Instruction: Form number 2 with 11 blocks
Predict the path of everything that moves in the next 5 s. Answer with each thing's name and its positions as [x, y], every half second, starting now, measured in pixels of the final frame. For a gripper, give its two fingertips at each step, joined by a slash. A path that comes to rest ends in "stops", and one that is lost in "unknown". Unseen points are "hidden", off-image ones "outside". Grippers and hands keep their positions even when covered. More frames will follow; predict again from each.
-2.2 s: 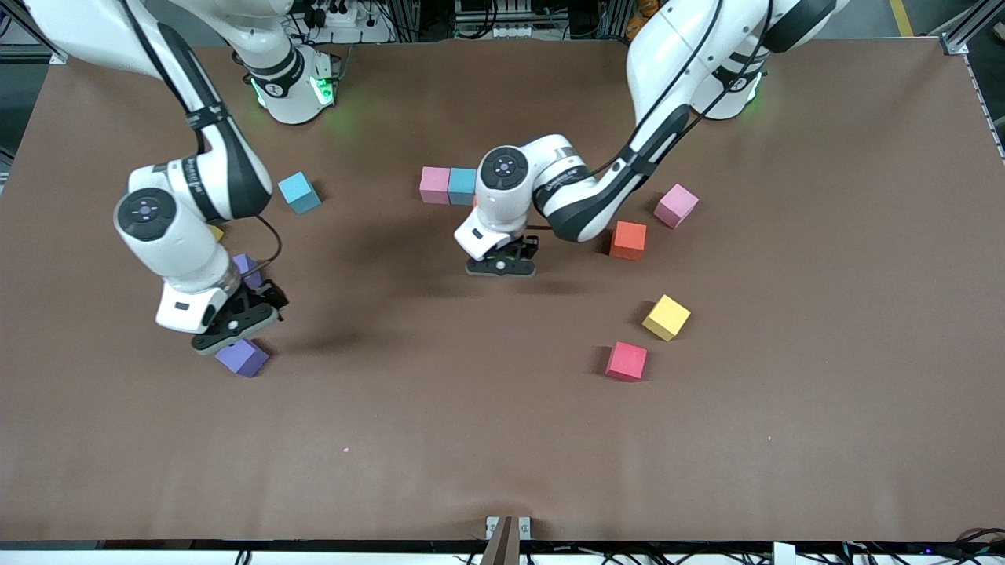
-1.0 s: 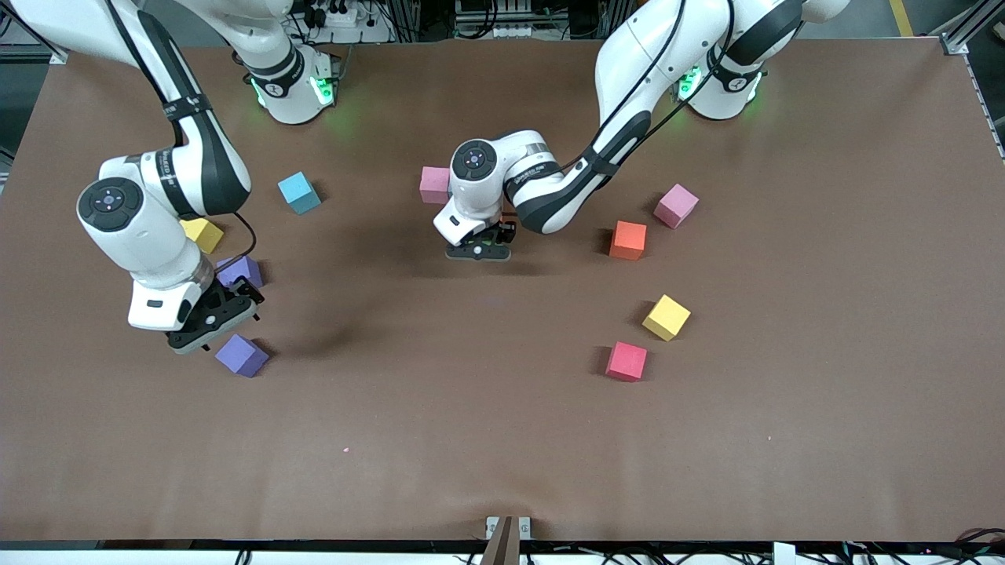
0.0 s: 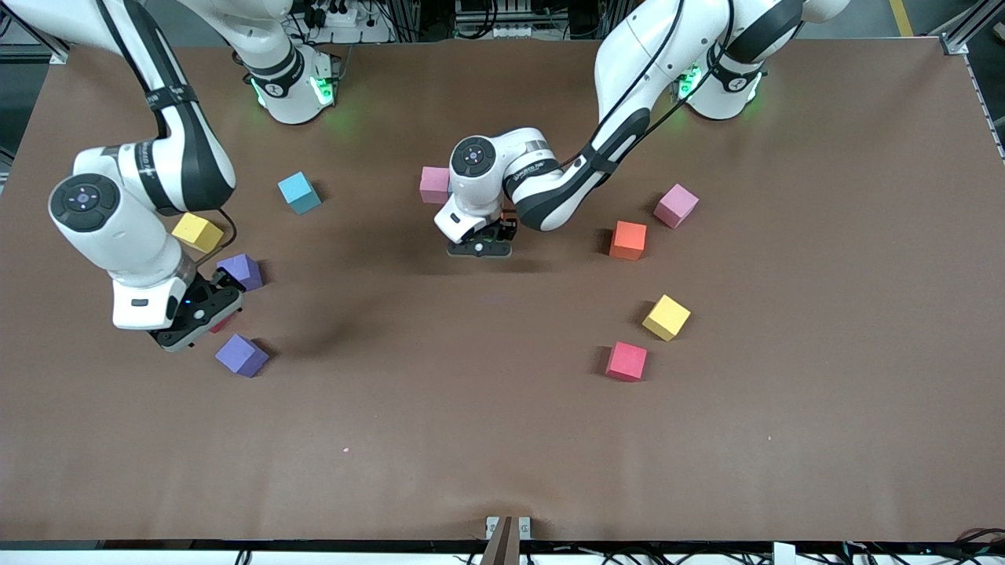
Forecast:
red block: [627, 363] [627, 363] [627, 363] [627, 363] [627, 363] [627, 363] [627, 363] [612, 357] [569, 338] [514, 287] [465, 235]
robot's left gripper: [472, 241]/[496, 242] [465, 242]/[505, 241] [488, 279]/[530, 267] [581, 347]/[607, 313] [623, 375]/[636, 334] [619, 375]/[630, 334] [618, 379]/[628, 340] [612, 374]/[618, 349] [562, 350]/[566, 324] [506, 298]/[507, 273] [457, 246]/[458, 222]
robot's right gripper: [189, 342]/[234, 310] [191, 343]/[233, 310] [195, 347]/[237, 312] [197, 349]/[241, 315] [191, 349]/[235, 316] [199, 355]/[240, 321] [211, 379]/[246, 345] [215, 377]/[246, 343] [219, 371]/[248, 337] [232, 370]/[255, 344] [235, 373]/[253, 351]

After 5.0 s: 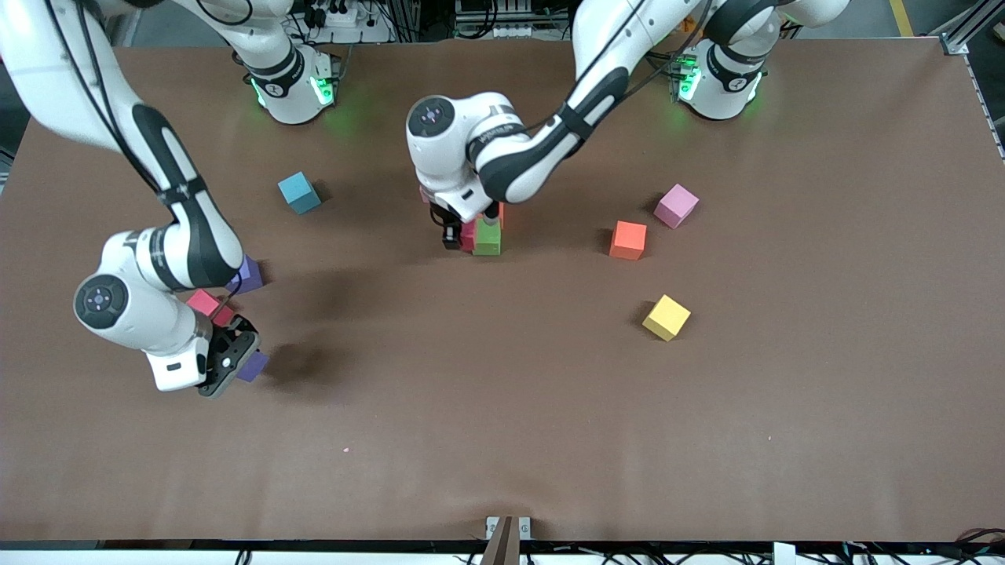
purple block: [245, 361] [259, 345] [274, 333] [293, 311] [302, 307] [316, 303] [322, 297] [329, 291] [354, 277] [386, 259] [419, 241]
robot's left gripper: [456, 246]/[457, 222] [446, 238]/[447, 214] [444, 240]/[446, 217] [447, 239]/[448, 216] [453, 243]/[453, 220] [453, 245]/[454, 222] [451, 249]/[452, 217] [448, 237]/[450, 200] [470, 249]/[475, 209] [561, 309]/[571, 266] [635, 331]/[653, 289]
robot's right gripper: [235, 373]/[253, 351] [248, 357]/[264, 334] [263, 345]/[278, 321] [281, 321]/[294, 298] [291, 320]/[304, 297] [312, 315]/[322, 291] [310, 311]/[319, 288] [323, 305]/[330, 281] [338, 294]/[344, 271] [390, 266]/[394, 243] [415, 254]/[419, 231]

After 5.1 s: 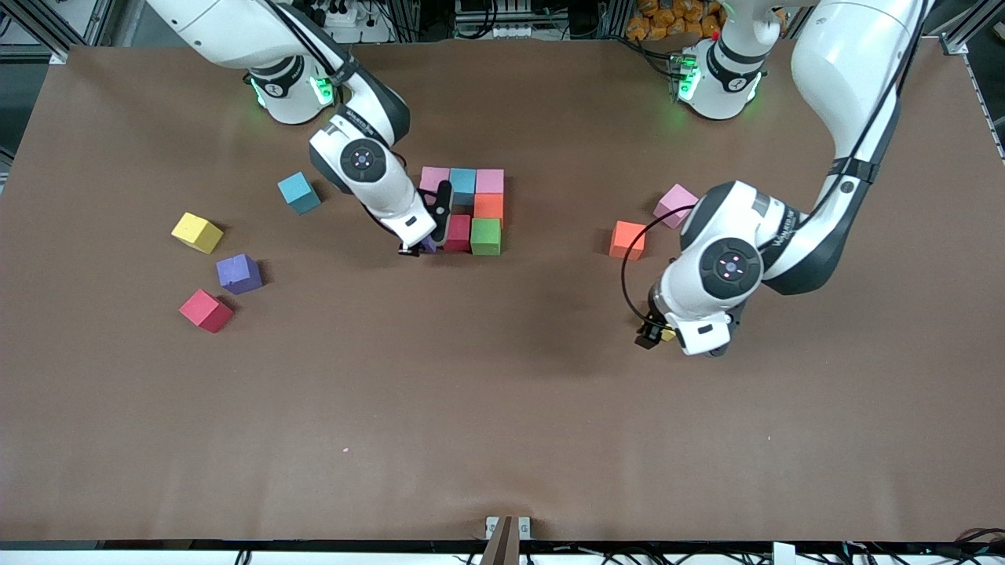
yellow block: [666, 317] [666, 317] [666, 317] [665, 316] [665, 316] [665, 315] [664, 315] [633, 322] [557, 315] [492, 294] [450, 278]
robot's left gripper: [644, 333]/[662, 291] [665, 328]/[686, 290] [659, 321]/[680, 287] [668, 327]/[688, 293] [664, 331]/[684, 298] [663, 333]/[681, 299] [665, 329]/[676, 307] [633, 342]/[647, 321] [548, 322]/[569, 309] [475, 297]/[500, 291] [431, 278]/[457, 276]
robot's right gripper: [420, 249]/[423, 227] [425, 242]/[427, 220] [424, 243]/[427, 221] [425, 245]/[428, 224] [425, 249]/[429, 224] [420, 255]/[427, 219] [420, 248]/[426, 212] [406, 243]/[413, 206] [298, 281]/[313, 241] [212, 299]/[225, 257] [190, 312]/[201, 272]

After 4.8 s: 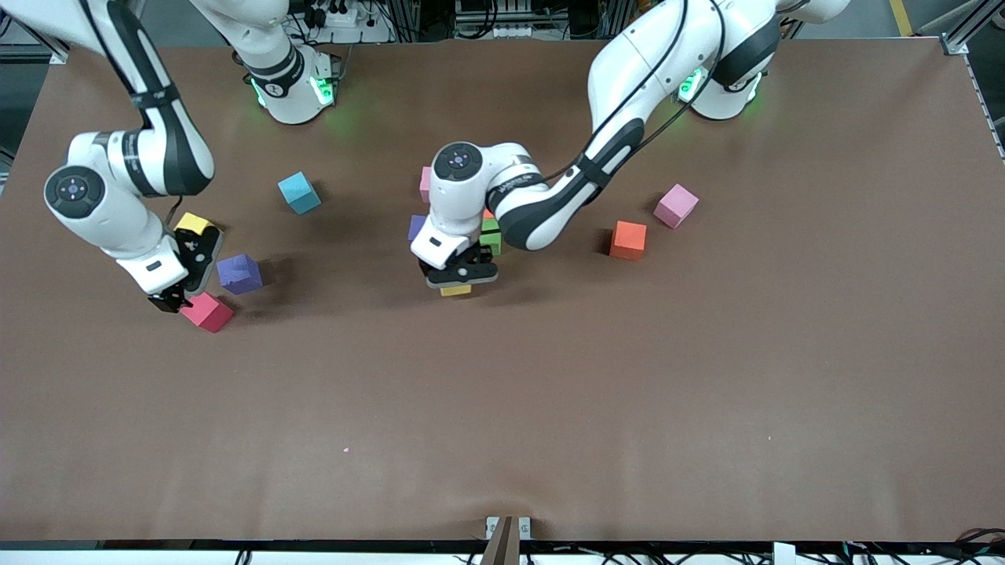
yellow block: [455, 279] [441, 275] [433, 273] [429, 272] [475, 305] [529, 343] [612, 352] [700, 345] [723, 341] [723, 337] [724, 333]
red block: [206, 311] [206, 311] [206, 311] [206, 311] [206, 312] [206, 313] [207, 314] [208, 314] [246, 312] [296, 309] [346, 306]
robot's left gripper: [442, 282]/[467, 278] [424, 276]/[450, 274] [418, 275]/[444, 275] [415, 273]/[440, 274] [425, 289]/[451, 287] [510, 352]/[534, 339] [605, 365]/[624, 346] [709, 368]/[722, 342] [726, 352]/[741, 328] stops
robot's right gripper: [186, 304]/[202, 263] [179, 320]/[191, 281] [161, 326]/[189, 291] [167, 322]/[199, 291] [172, 323]/[203, 290] [178, 324]/[208, 291] [188, 326]/[217, 293] [194, 326]/[223, 294] [194, 327]/[212, 307] [211, 343]/[232, 320] [332, 311]/[355, 294]

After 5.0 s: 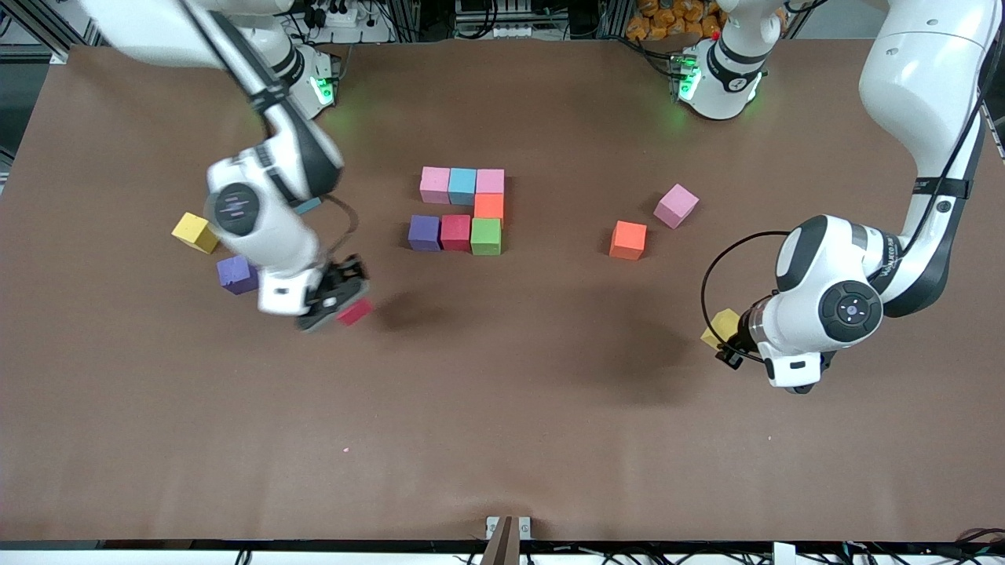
red block: [347, 306] [416, 278] [423, 268] [426, 261] stops
robot's right gripper: [333, 311]/[356, 294] [400, 277]/[425, 270] [408, 267]/[432, 265] [411, 259]/[435, 257] [411, 259]/[435, 257] [408, 259]/[433, 258] [405, 260]/[433, 258] [396, 260]/[435, 260] [386, 265]/[427, 265] [331, 283]/[374, 277] [276, 295]/[319, 284]

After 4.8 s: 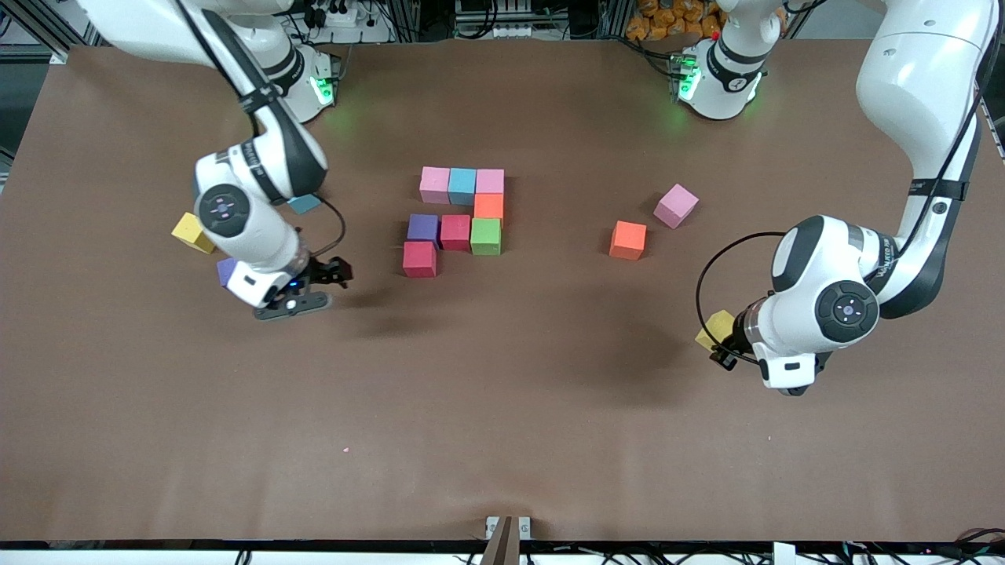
purple block: [239, 273] [239, 273] [239, 274] [239, 275] [240, 276] [243, 279] [273, 285] [342, 293] [374, 296] [406, 299] [418, 297]
robot's right gripper: [298, 294]/[342, 285] [241, 287]/[283, 272] [215, 285]/[255, 268] [213, 289]/[251, 272] [216, 285]/[253, 268] [225, 282]/[249, 271] [244, 292]/[270, 280] [341, 297]/[368, 290] [388, 305]/[415, 301] [406, 300]/[431, 297] [406, 296]/[432, 294]

